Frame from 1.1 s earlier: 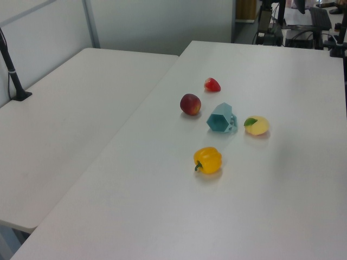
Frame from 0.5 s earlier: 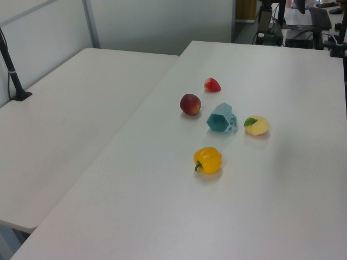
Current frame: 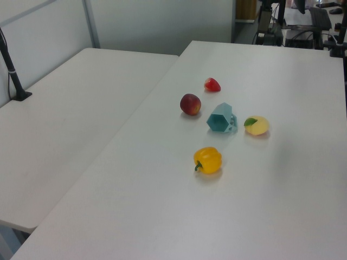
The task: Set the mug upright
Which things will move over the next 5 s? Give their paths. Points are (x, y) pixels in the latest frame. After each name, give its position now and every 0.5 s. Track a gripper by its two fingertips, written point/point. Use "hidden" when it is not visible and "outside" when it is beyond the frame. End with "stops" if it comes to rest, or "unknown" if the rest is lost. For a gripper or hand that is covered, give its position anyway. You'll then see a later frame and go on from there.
light blue hexagonal mug: (222, 118) (222, 118) (222, 118) (222, 118) (222, 118) (222, 118) (222, 118) (222, 118) (222, 118) (222, 117) (224, 111)
gripper: (260, 35)/(258, 45) (260, 36)/(258, 45) (260, 36)/(258, 45) (260, 35)/(257, 43) (247, 47)/(240, 61) (234, 67)/(223, 86) (227, 86)/(216, 107) (223, 99)/(212, 120) (227, 100)/(219, 122) (228, 105)/(225, 115) (229, 103)/(227, 107)

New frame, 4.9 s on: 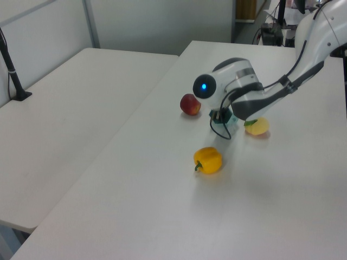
light blue hexagonal mug: (223, 113) (230, 103) (241, 75) (270, 55) (279, 66) (276, 79) (274, 86) stops
gripper: (228, 104)/(226, 109) (232, 98)/(231, 101) (241, 74)/(240, 75) (268, 57)/(268, 57) (282, 69)/(281, 70) (274, 86)/(274, 87) (273, 84)/(273, 89) (272, 75)/(269, 83) (273, 51)/(268, 57) (278, 33)/(264, 39) (276, 31)/(267, 38)

